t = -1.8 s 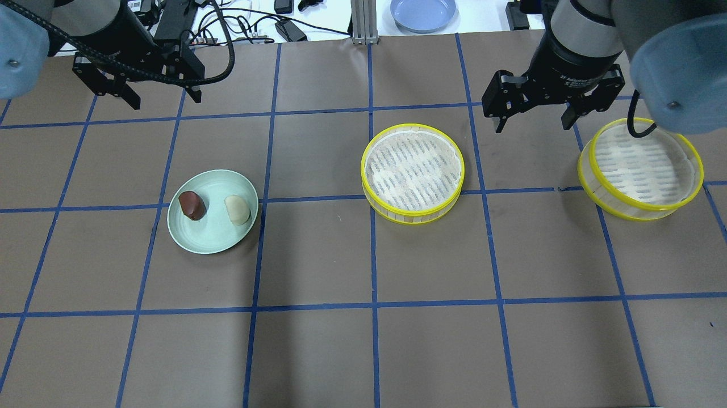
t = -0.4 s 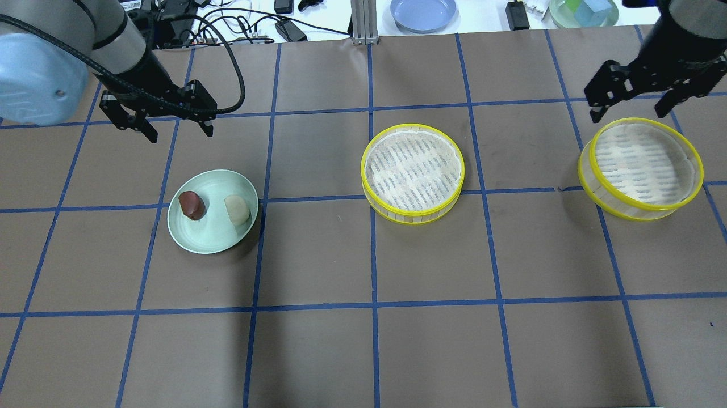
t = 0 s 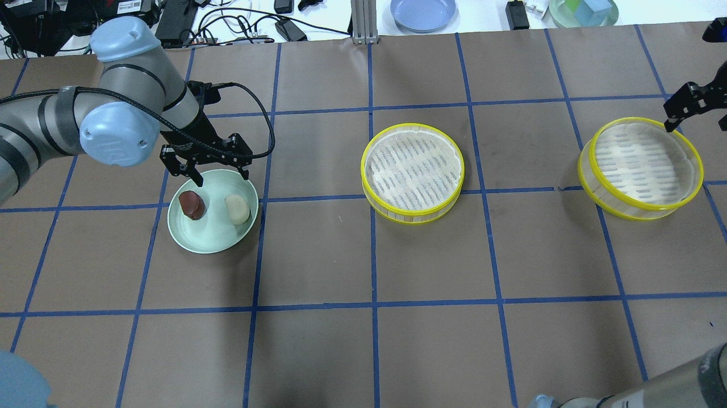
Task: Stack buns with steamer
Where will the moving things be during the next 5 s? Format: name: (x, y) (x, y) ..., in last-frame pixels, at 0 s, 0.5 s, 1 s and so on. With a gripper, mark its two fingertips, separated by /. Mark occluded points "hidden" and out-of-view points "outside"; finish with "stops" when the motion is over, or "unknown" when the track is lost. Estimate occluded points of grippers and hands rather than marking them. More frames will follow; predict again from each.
white bun: (236, 209) (236, 209) (236, 209) (234, 198) (266, 167) (318, 153) (370, 157) (385, 164) (392, 171) (398, 176) (398, 176)
yellow-rimmed steamer tray: (641, 168) (641, 168) (641, 168) (641, 168) (643, 171) (647, 169) (652, 160) (636, 150) (614, 139) (579, 131) (515, 131)
robot's left gripper: (202, 184)/(244, 177) (215, 204)/(253, 197) (218, 213)/(250, 207) (229, 196)/(237, 194) (269, 162)/(274, 160) (339, 139)/(342, 137) (377, 155)/(380, 154) (376, 170)/(397, 154) (368, 168)/(400, 143) (336, 141)/(371, 116) (241, 123)/(284, 109)
robot's right gripper: (669, 129)/(719, 128) (679, 150)/(723, 147) (679, 165)/(714, 160) (677, 169)/(703, 165) (685, 165)/(688, 165) (696, 155)/(700, 155) (698, 148)/(702, 147) (673, 134)/(677, 133) (660, 129)/(664, 129) (635, 127)/(639, 126) (563, 133)/(567, 134)

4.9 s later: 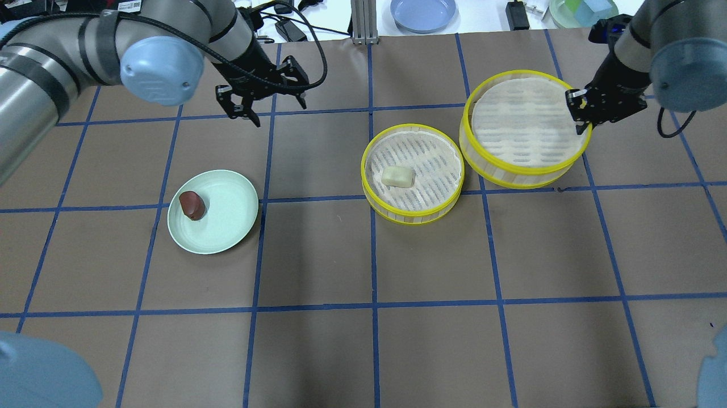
brown bun: (192, 205) (192, 205) (192, 205) (192, 205) (192, 205) (189, 202) (214, 174) (262, 143) (307, 133) (346, 126) (374, 127)
yellow-rimmed steamer tray: (525, 129) (471, 141) (432, 148) (423, 149) (417, 153) (413, 155) stops
robot's left gripper: (258, 123)/(300, 107) (177, 134)/(220, 126) (173, 180)/(213, 173) (171, 205)/(211, 201) (173, 213)/(210, 208) (187, 207)/(198, 205) (209, 173)/(215, 172) (262, 145)/(266, 143) (317, 134)/(321, 131) (354, 126)/(357, 122) (381, 137)/(384, 133)
robot's right gripper: (577, 131)/(582, 131) (508, 146)/(512, 147) (484, 154)/(488, 154) (474, 154)/(478, 154) (468, 157)/(473, 157) (463, 160)/(467, 161) (463, 161)/(467, 162) (464, 162)/(468, 163) (463, 162)/(471, 163) (475, 129)/(514, 131) (510, 92)/(568, 94)

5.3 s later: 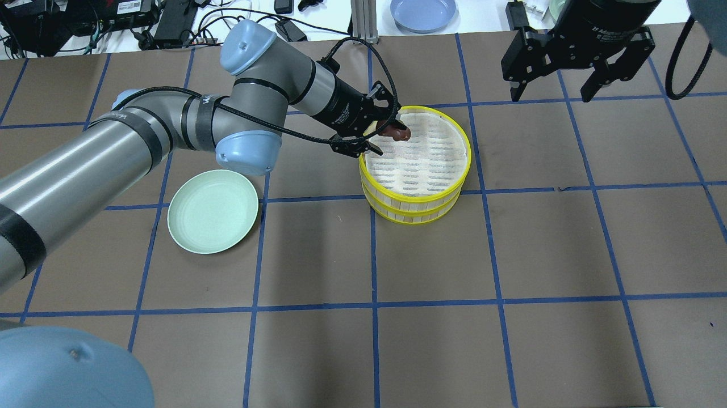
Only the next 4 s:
brown bun: (394, 131) (404, 154) stops
robot's left gripper: (383, 149)/(400, 129) (374, 149)/(403, 114) (312, 136)/(350, 112) (215, 125)/(262, 113) (155, 127)/(209, 121) (153, 132)/(207, 126) (155, 140)/(208, 135) (159, 147)/(212, 141) (159, 145)/(211, 140)
robot's right gripper: (515, 96)/(579, 97) (507, 108)/(572, 107) stops

